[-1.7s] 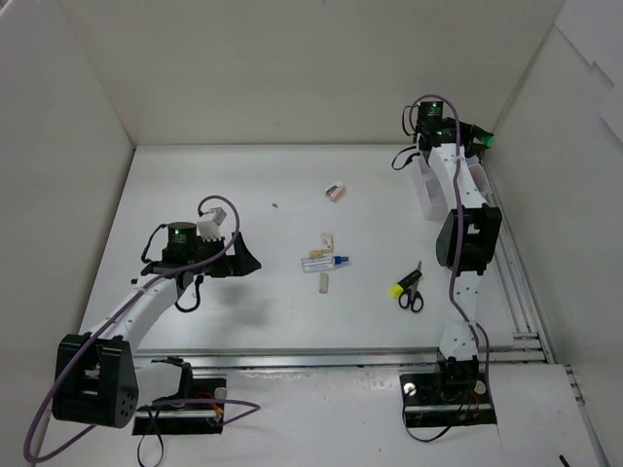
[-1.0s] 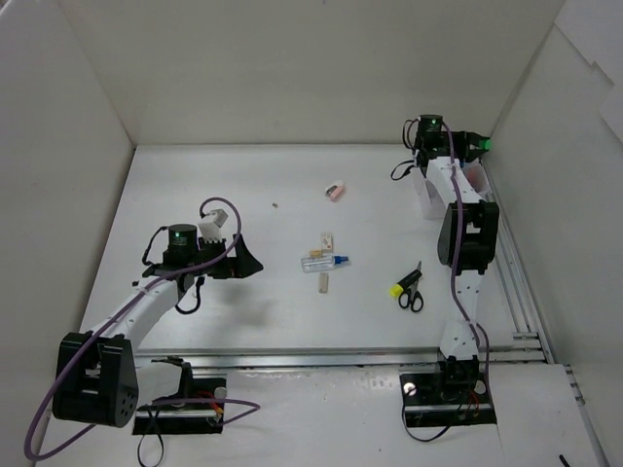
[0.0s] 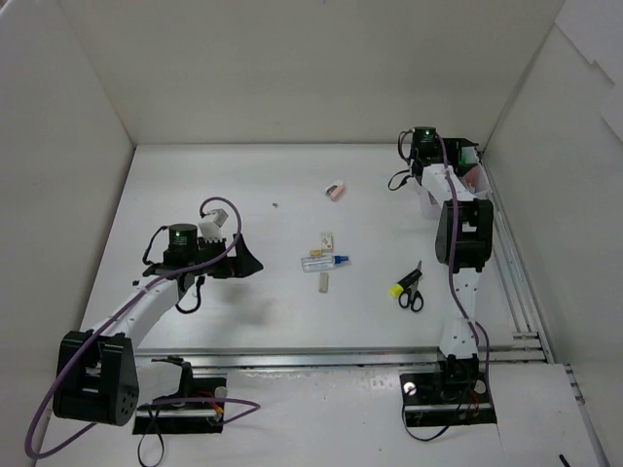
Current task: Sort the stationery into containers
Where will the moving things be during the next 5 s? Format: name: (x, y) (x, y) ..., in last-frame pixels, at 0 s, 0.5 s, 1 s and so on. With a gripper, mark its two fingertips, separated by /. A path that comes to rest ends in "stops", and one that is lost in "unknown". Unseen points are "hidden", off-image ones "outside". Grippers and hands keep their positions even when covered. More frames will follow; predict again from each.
yellow-capped highlighter: (405, 283) (405, 283) (405, 283) (404, 281) (401, 276) (397, 271) (395, 270) (392, 270) (384, 269) (384, 267) (392, 206)
robot's left gripper: (239, 267)/(262, 266) (232, 259)/(256, 262) (237, 271)/(260, 275) (240, 276)/(262, 280) (240, 278)/(263, 282) (239, 277)/(263, 281) (239, 275)/(263, 279) (238, 274)/(262, 278) (236, 273)/(261, 276) stops
robot's right gripper: (474, 160)/(475, 146) (437, 148)/(461, 124) (375, 269)/(407, 277) (371, 276)/(401, 290) (377, 273)/(403, 287) (380, 267)/(400, 276) (381, 267)/(404, 276) (378, 265)/(399, 272) (374, 263)/(387, 265) (379, 275)/(385, 276) (387, 209)/(393, 207)

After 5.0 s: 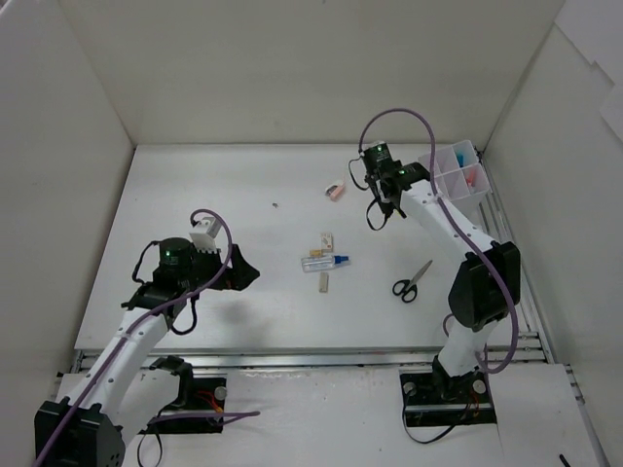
yellow-capped highlighter: (392, 202) (462, 153) (477, 144) (480, 149) (477, 153) (471, 156) (463, 159) stops
robot's left gripper: (232, 270)/(258, 272) (228, 269)/(256, 267) (233, 273)/(260, 270) (236, 270)/(263, 267) (239, 268)/(265, 265) (240, 267)/(266, 264) (236, 254)/(262, 254) (241, 264)/(266, 266) (248, 272)/(272, 275) stops
robot's right gripper: (391, 202)/(398, 199) (463, 150)/(466, 144) (481, 143)/(482, 136) (488, 151)/(488, 145) (484, 153)/(484, 147) (469, 157)/(471, 133) (431, 140)/(452, 115) (385, 219)/(419, 217) (382, 273)/(412, 284) (398, 290)/(413, 298) (402, 290)/(407, 292)

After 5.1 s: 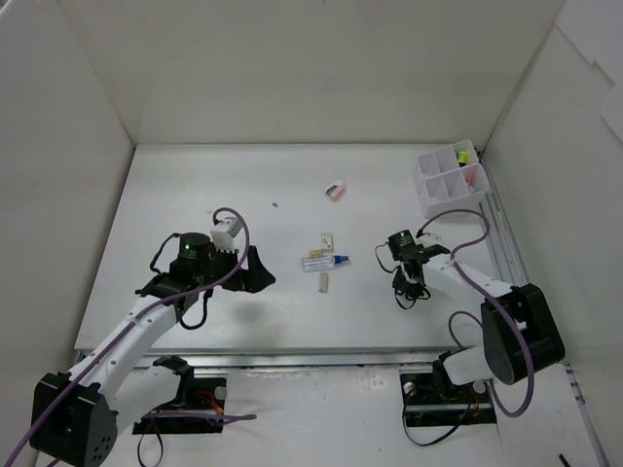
black-handled scissors: (411, 282) (411, 279) (412, 279) (411, 279) (406, 225) hidden (473, 175) (461, 183) (455, 189) (448, 187) (446, 181)
robot's left gripper: (249, 275)/(274, 279) (246, 274)/(271, 278) (244, 275)/(270, 279) (244, 276)/(270, 279) (243, 273)/(270, 276) (242, 268)/(269, 272) (243, 272)/(270, 275) (240, 270)/(267, 272) (241, 268)/(268, 271) (237, 265)/(264, 268) (234, 273)/(260, 276)
robot's right gripper: (403, 290)/(406, 292) (401, 277)/(403, 278) (403, 291)/(412, 294) (405, 290)/(408, 291) (397, 231)/(401, 230) (442, 178)/(444, 175) (480, 178)/(481, 175) (469, 188)/(468, 185) (458, 190)/(457, 171) (391, 172)/(419, 149) (315, 246)/(345, 255)

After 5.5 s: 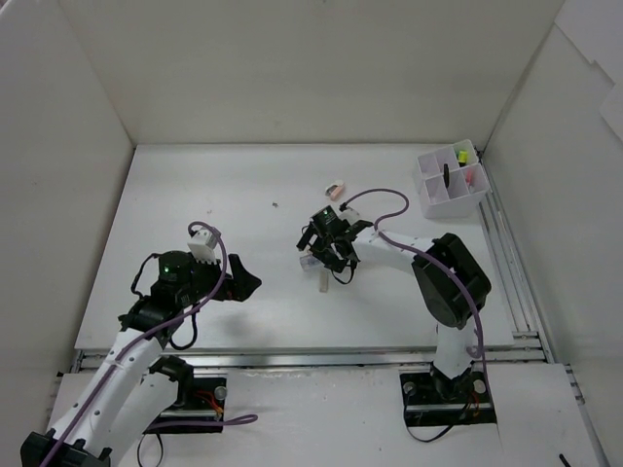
clear bottle with blue cap: (323, 260) (320, 250) (340, 223) (408, 153) (445, 130) (456, 136) hidden (445, 164) stops
robot's left gripper: (233, 278)/(260, 281) (233, 278)/(259, 282) (232, 279)/(258, 282) (231, 277)/(259, 277) (238, 259)/(266, 258) (242, 248)/(270, 248) (240, 245)/(268, 246) (232, 269)/(259, 268) (228, 276)/(256, 275) (227, 277)/(256, 275) (242, 253)/(269, 253)
robot's right gripper: (302, 250)/(323, 264) (313, 248)/(318, 252) (334, 225)/(342, 227) (428, 134)/(436, 135) (446, 139)/(453, 139) (447, 140)/(462, 142) (411, 118)/(445, 120) (310, 208)/(341, 207) (308, 235)/(322, 236) (325, 224)/(332, 224) (410, 178)/(417, 178)

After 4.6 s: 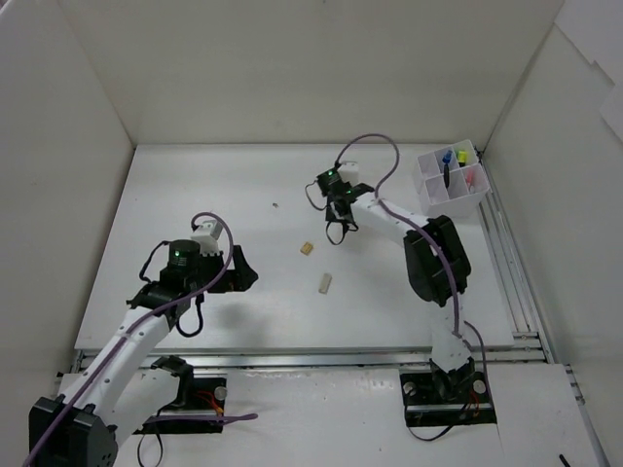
pink and white mini stapler: hidden (335, 191) (335, 191) (335, 191) (335, 191) (335, 191) (335, 191) (335, 193) hidden hidden (432, 197)
robot's left gripper: (228, 277)/(256, 275) (246, 248)/(273, 248) (276, 240)/(302, 245) (281, 238)/(308, 245) (273, 249)/(300, 256) (254, 263)/(283, 270) (245, 265)/(274, 269) (243, 268)/(272, 273) (246, 271)/(274, 275) (249, 268)/(277, 271) (246, 262)/(274, 266)
robot's right gripper: (336, 216)/(342, 216) (411, 179)/(418, 179) (428, 188)/(434, 186) (435, 189)/(443, 187) (384, 179)/(415, 171) (326, 171)/(352, 181) (327, 183)/(334, 188) (341, 184)/(347, 186) (429, 163)/(437, 162) (428, 189)/(435, 186) (410, 189)/(437, 180)

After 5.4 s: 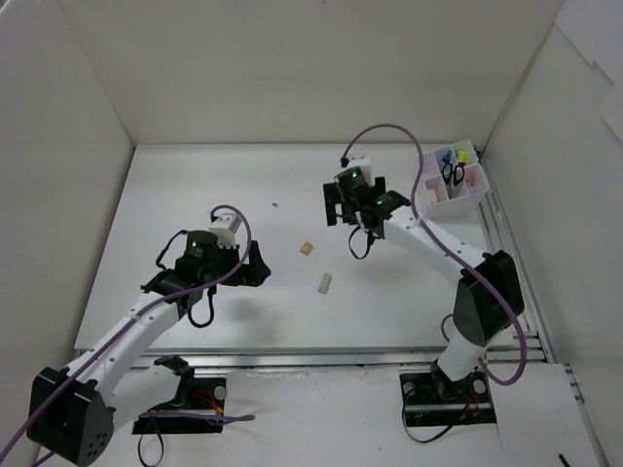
long grey eraser: (325, 283) (325, 283) hidden hidden hidden hidden hidden hidden (424, 173) stops
small tan eraser: (307, 248) hidden hidden (307, 248) (307, 248) hidden hidden (308, 247) (314, 252) (321, 262) (326, 270)
robot's left gripper: (241, 269)/(270, 271) (234, 285)/(262, 287) (231, 286)/(260, 288) (240, 275)/(269, 277) (263, 244)/(291, 250) (288, 251)/(312, 264) (288, 247)/(308, 258) (305, 250)/(307, 251) (306, 256)/(308, 257) (320, 276)/(321, 278) (322, 272)/(324, 275)
robot's right gripper: (335, 214)/(367, 209) (306, 278)/(333, 278) (323, 283)/(326, 283) (380, 186)/(384, 186) (419, 156)/(422, 156) (418, 161)/(442, 154) (388, 161)/(420, 161) (401, 197)/(433, 205) (384, 222)/(411, 228) (343, 249)/(360, 250) (323, 269)/(329, 271)

